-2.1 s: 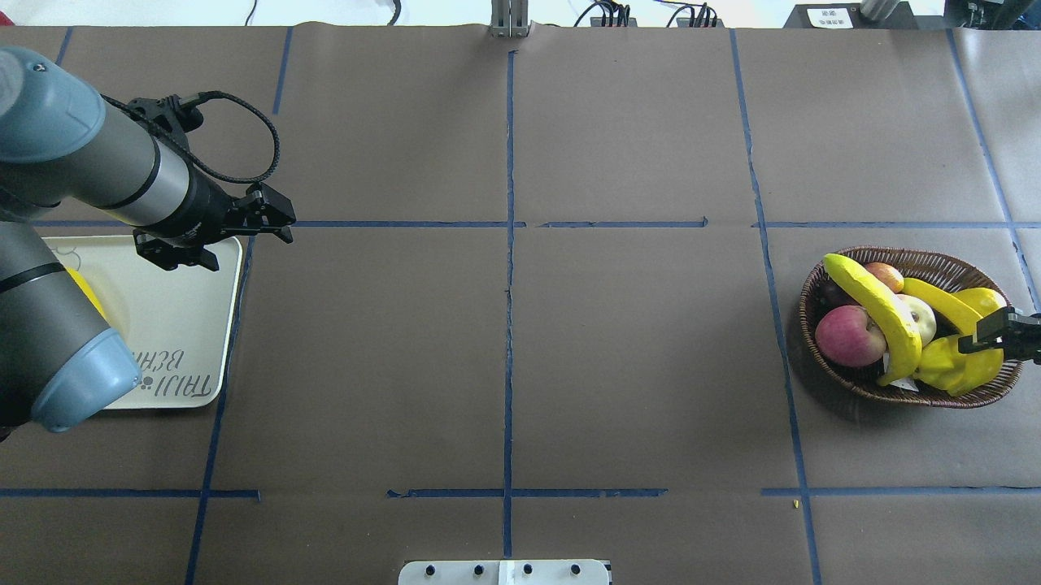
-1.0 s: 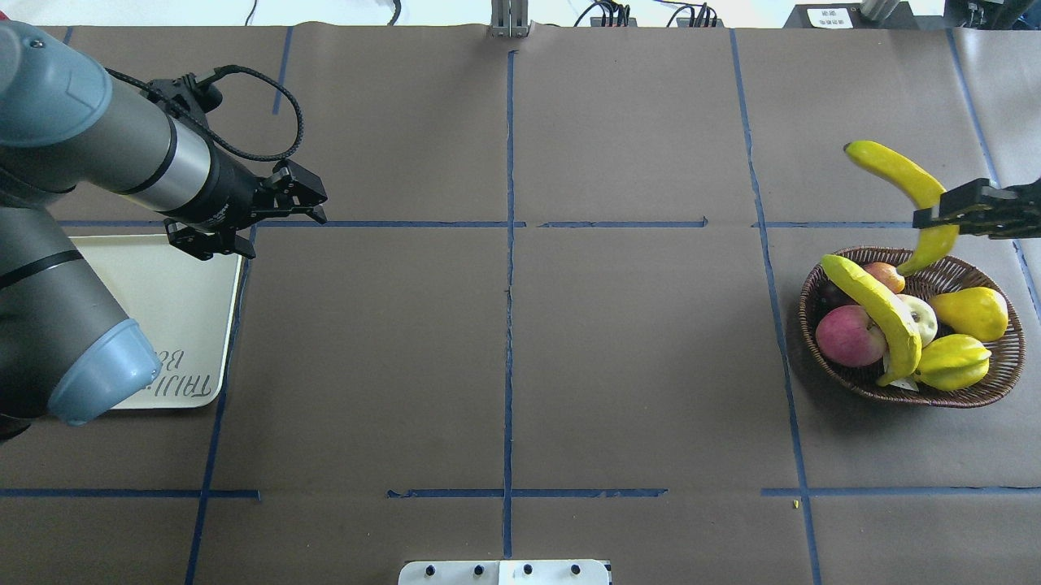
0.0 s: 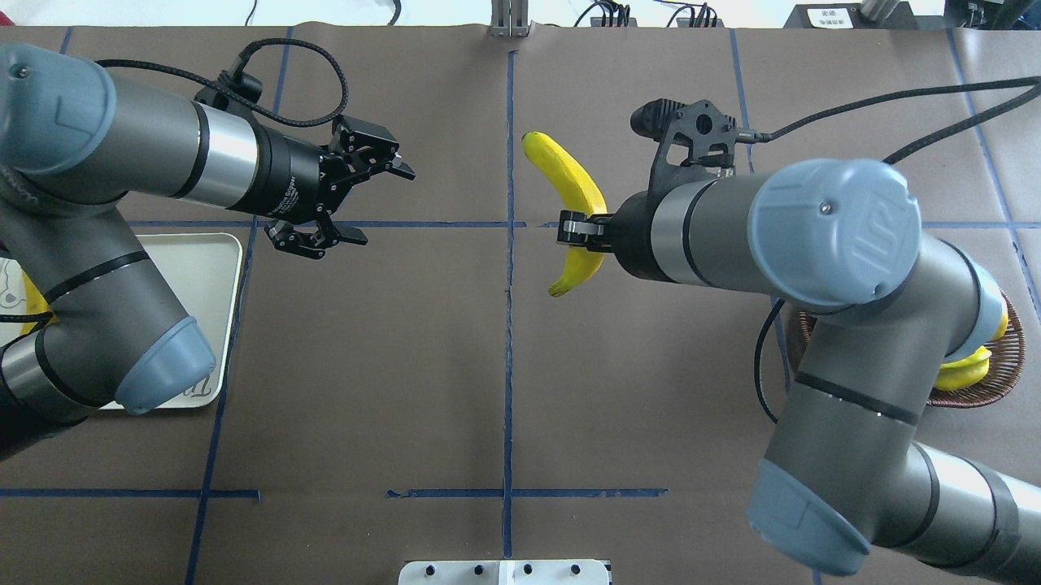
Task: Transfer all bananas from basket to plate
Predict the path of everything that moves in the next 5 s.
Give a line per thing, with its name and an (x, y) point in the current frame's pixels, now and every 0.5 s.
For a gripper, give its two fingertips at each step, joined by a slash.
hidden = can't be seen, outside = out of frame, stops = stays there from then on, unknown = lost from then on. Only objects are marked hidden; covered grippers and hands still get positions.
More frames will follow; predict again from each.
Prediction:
thick yellow banana: (574, 208) (535, 243) (520, 257) (520, 257) (510, 256) (481, 255) (333, 282) (180, 311) (126, 317) stops
robot's left gripper: (365, 235)/(408, 176) (410, 215)/(443, 145) (475, 232)/(507, 162) (494, 249)/(524, 188) (505, 224)/(516, 200) (470, 218)/(482, 196) (301, 247)/(318, 234) (162, 285)/(182, 276) (125, 283)/(146, 275) (104, 279)/(139, 269) (93, 275)/(158, 260)
robot's right gripper: (564, 235)/(594, 239) (518, 279)/(549, 283) (507, 288)/(538, 291) (506, 288)/(537, 291) (498, 288)/(544, 293) (493, 282)/(572, 291) (571, 237)/(645, 254) (609, 234)/(682, 250) (615, 234)/(688, 249) (620, 235)/(693, 250) (678, 238)/(748, 249)

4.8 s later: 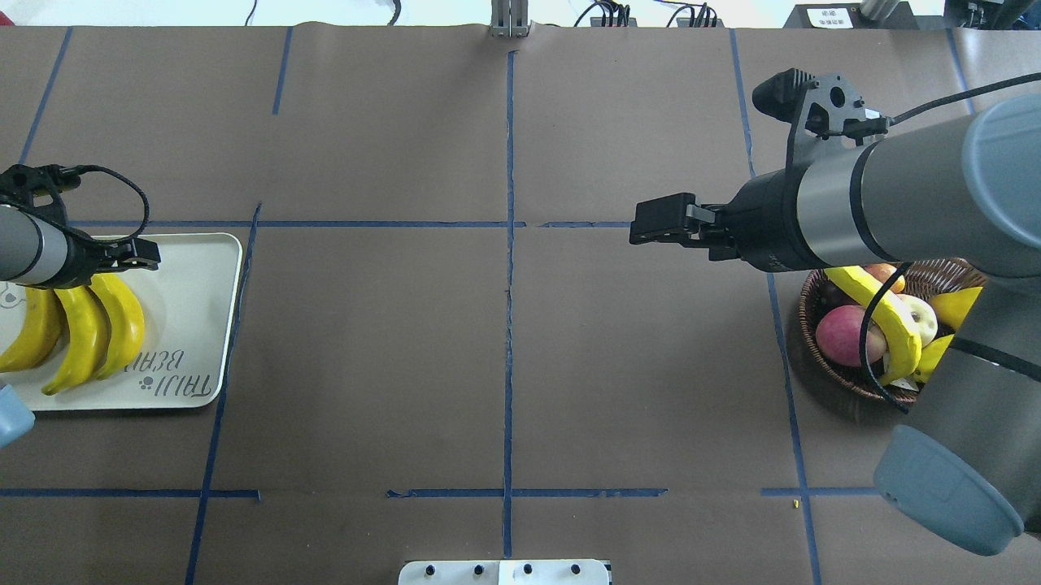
slender yellow banana: (882, 312) (882, 312) (882, 312) (882, 312) (882, 312) (882, 312) (882, 313) (901, 296) (860, 251) (751, 244) (632, 264)
robot's left gripper: (90, 278)/(150, 264) (112, 261)/(179, 242) (208, 247)/(276, 219) (254, 258)/(320, 229) (273, 268)/(338, 237) (274, 269)/(340, 238) (275, 268)/(340, 237) (280, 265)/(346, 234) (333, 254)/(392, 215) (389, 242)/(431, 188) (418, 239)/(456, 180)
robot's right gripper: (637, 234)/(709, 249) (742, 255)/(812, 258) (841, 290)/(906, 277) (871, 317)/(922, 301) (880, 318)/(928, 303) (871, 328)/(920, 313) (875, 331)/(899, 323) (895, 312)/(913, 306) (862, 270)/(880, 268) (745, 234)/(764, 238) (615, 284)/(636, 284)

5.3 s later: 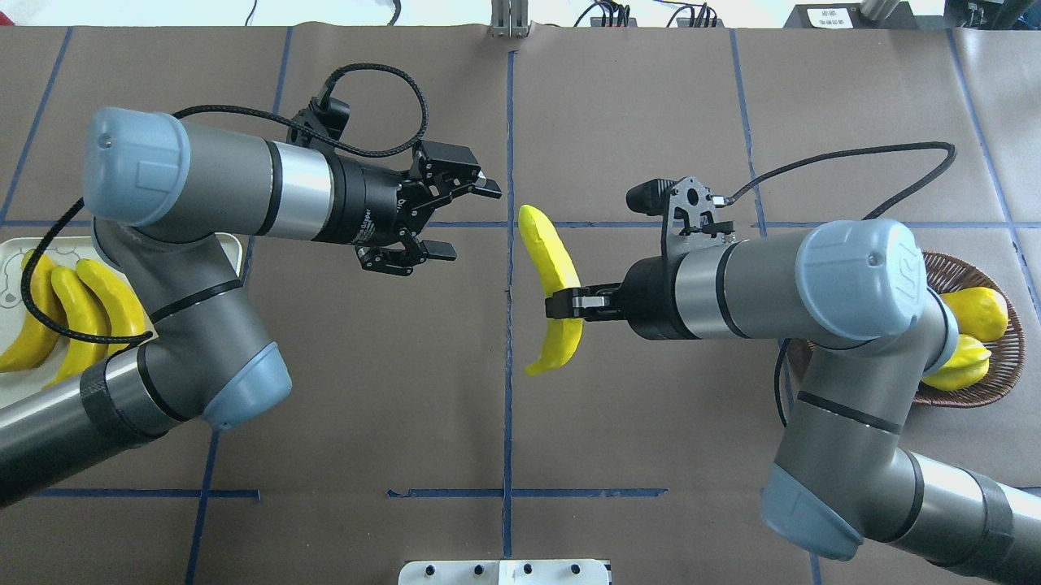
slender yellow banana: (556, 291) (548, 300) (540, 309) (539, 310) (539, 313) (518, 303) (448, 285) (337, 291) (225, 297) (183, 298) (186, 295)
robot's left gripper: (453, 249)/(495, 193) (483, 282)/(525, 231) (503, 289)/(546, 238) (510, 287)/(551, 240) (526, 276)/(546, 253) (521, 267)/(537, 250) (432, 249)/(449, 235) (260, 250)/(280, 242) (179, 259)/(202, 252) (138, 261)/(198, 243) (91, 237)/(160, 224)
robot's right gripper: (549, 307)/(571, 306) (530, 314)/(554, 313) (528, 317)/(552, 316) (526, 319)/(550, 317) (524, 321)/(550, 319) (514, 319)/(570, 315) (542, 311)/(610, 309) (601, 258)/(670, 265) (619, 241)/(688, 250) (669, 214)/(740, 218) (826, 161)/(897, 148)

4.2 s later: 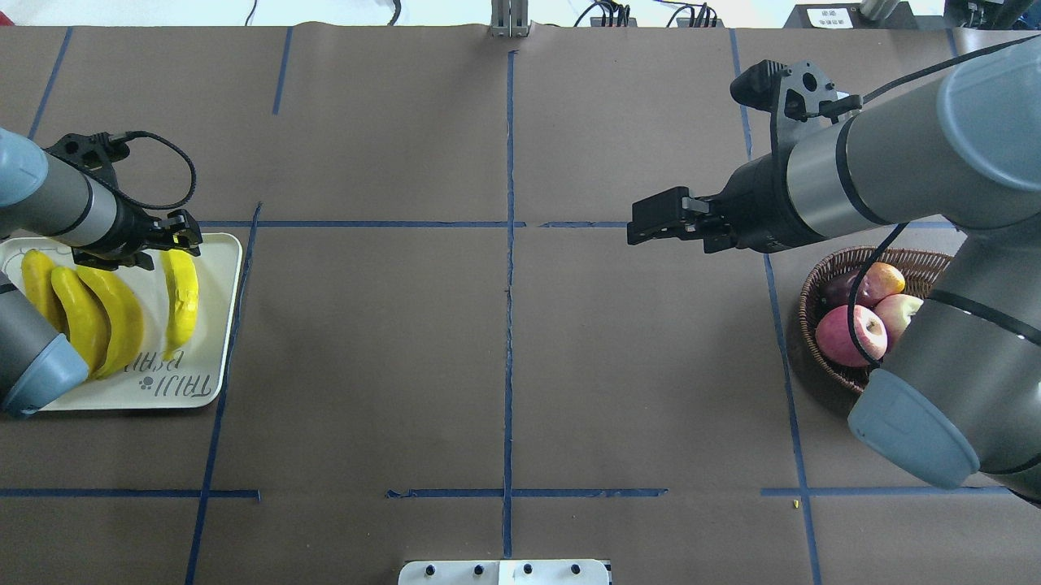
robot's left gripper: (157, 263)/(194, 252) (136, 256)/(199, 238) (34, 223)/(108, 217) outside outside outside outside stops
robot's right gripper: (630, 235)/(700, 243) (718, 191)/(791, 189) (904, 146)/(970, 131) outside outside outside outside outside outside stops

